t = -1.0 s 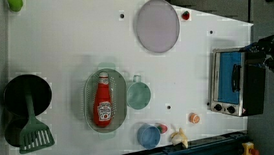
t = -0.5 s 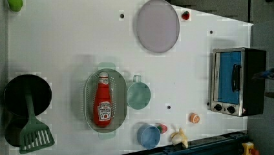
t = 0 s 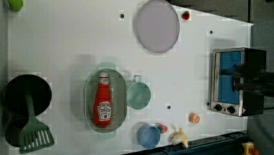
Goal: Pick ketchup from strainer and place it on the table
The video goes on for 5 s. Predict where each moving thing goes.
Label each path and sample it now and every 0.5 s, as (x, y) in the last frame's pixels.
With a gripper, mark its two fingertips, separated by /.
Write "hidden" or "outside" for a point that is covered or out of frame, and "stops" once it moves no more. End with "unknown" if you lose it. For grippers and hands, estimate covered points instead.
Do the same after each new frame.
red ketchup bottle: (103, 101) (103, 101) (103, 101) (103, 101) (103, 101) (104, 102) (107, 106) (115, 108) (139, 95) (182, 68) (200, 59)
black robot gripper: (235, 86)/(241, 86) (147, 97)/(160, 99) (111, 113)/(125, 115) (98, 110)/(114, 110) (94, 109)/(111, 109) (94, 108)/(112, 108) (97, 112)/(115, 113) (103, 115)/(123, 115) (126, 102)/(147, 101) (171, 71)/(190, 76) (191, 60)/(208, 69)

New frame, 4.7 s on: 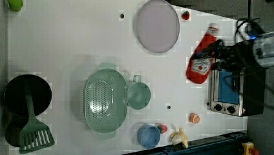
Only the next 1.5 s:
red ketchup bottle: (203, 55) (199, 62) (195, 68) (191, 74)
black robot gripper: (193, 56)/(211, 66) (190, 62)/(206, 71) (187, 68)/(201, 76) (184, 75)/(197, 82)

